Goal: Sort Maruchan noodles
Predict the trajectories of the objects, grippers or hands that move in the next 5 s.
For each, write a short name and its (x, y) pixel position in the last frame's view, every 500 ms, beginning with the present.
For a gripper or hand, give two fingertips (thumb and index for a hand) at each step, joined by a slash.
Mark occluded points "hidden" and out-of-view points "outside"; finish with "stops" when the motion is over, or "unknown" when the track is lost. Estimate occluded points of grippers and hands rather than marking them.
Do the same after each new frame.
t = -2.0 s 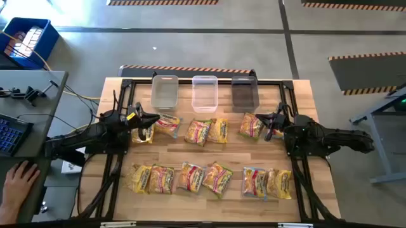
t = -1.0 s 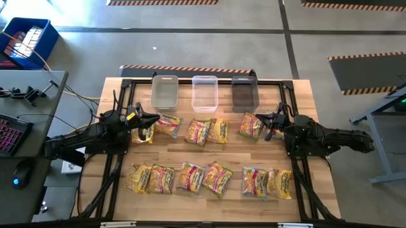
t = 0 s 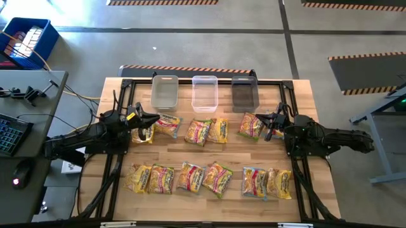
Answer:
robot's left gripper: (160, 116)/(160, 118) (158, 114)/(158, 116) (164, 121)/(164, 122) (157, 122)/(158, 123) (149, 119)/(153, 124) (148, 117)/(153, 122) (148, 122)/(151, 124) (149, 125)/(149, 125) (151, 123)/(153, 127) (148, 122)/(152, 128) (147, 127)/(149, 131)

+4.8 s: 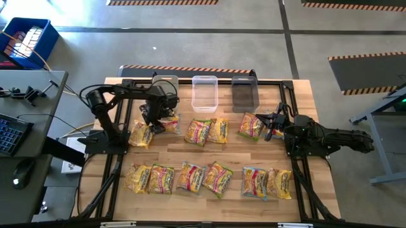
yellow noodle packet: (141, 134) (140, 135) (140, 135) (152, 132) (172, 116) (175, 92) (171, 77) (172, 77) (172, 80) stops
robot's left gripper: (147, 126)/(150, 131) (148, 129)/(148, 130) (145, 129)/(145, 129) (150, 126)/(150, 126) (167, 107)/(167, 107) (171, 87)/(171, 87) (162, 72)/(162, 72) (167, 75)/(167, 75) (167, 76)/(167, 76) (166, 76)/(168, 77) (160, 73)/(163, 75)

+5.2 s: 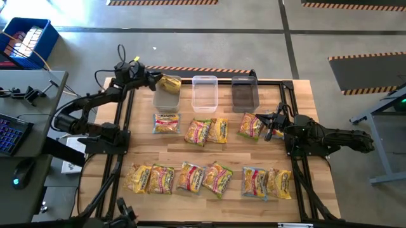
hand on the left: outside outside outside (150, 201)/(146, 194) (149, 201)/(145, 194) (149, 200)/(145, 194) (146, 201)/(141, 195) (143, 203)/(138, 196) (140, 204)/(135, 197) outside outside
robot's left gripper: (162, 74)/(164, 75) (171, 79)/(172, 80) (173, 76)/(173, 83) (174, 79)/(173, 85) (175, 75)/(175, 82) (173, 77)/(173, 83) (172, 80)/(172, 80) (167, 77)/(167, 77) (165, 75)/(166, 78) (173, 79)/(174, 80) (174, 88)/(174, 88)

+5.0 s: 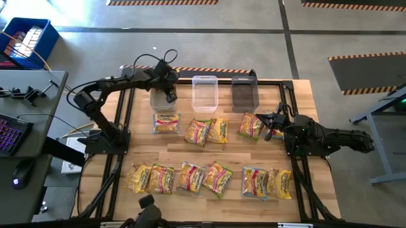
robot's left gripper: (174, 88)/(174, 88) (179, 87)/(179, 87) (168, 86)/(168, 86) (148, 88)/(148, 88) (154, 85)/(154, 85) (153, 73)/(153, 73) (172, 93)/(172, 93) (166, 119)/(166, 119) (160, 112)/(160, 112) (158, 108)/(158, 108) (173, 118)/(173, 118)

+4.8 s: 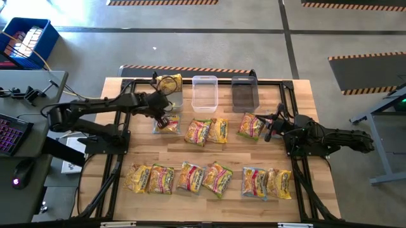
green-edged noodle packet: (217, 179) (217, 179) (217, 179) (217, 179) (216, 179) (215, 178) (213, 176) (212, 173) (211, 170) (211, 167) (211, 166)
robot's left gripper: (164, 113)/(164, 113) (183, 120)/(183, 120) (184, 121)/(184, 121) (186, 126)/(186, 126) (189, 130)/(189, 130) (192, 133)/(192, 133) (192, 134)/(192, 134) (194, 137)/(194, 138) (204, 146)/(204, 150) (205, 152)/(204, 156) (205, 155)/(204, 159)
robot's right gripper: (255, 116)/(255, 116) (258, 114)/(258, 114) (251, 121)/(251, 121) (240, 139)/(241, 136) (228, 164)/(230, 158) (225, 178)/(229, 171) (223, 173)/(225, 169) (219, 159)/(219, 159) (213, 154)/(213, 154) (215, 154)/(215, 154) (221, 159)/(222, 158)

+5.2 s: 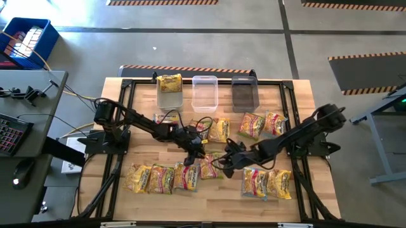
robot's left gripper: (205, 155)/(204, 158) (206, 154)/(205, 157) (206, 150)/(205, 152) (204, 153)/(203, 156) (203, 152)/(202, 157) (203, 149)/(202, 153) (196, 146)/(195, 151) (194, 151)/(194, 156) stops
robot's right gripper: (219, 161)/(222, 157) (215, 162)/(220, 159) (213, 161)/(215, 160) (211, 159)/(211, 159) (209, 157)/(209, 157) (210, 158)/(210, 157) (209, 160)/(214, 154) (209, 160)/(211, 158) (207, 158)/(207, 158) (207, 158)/(207, 158) (216, 160)/(216, 160)

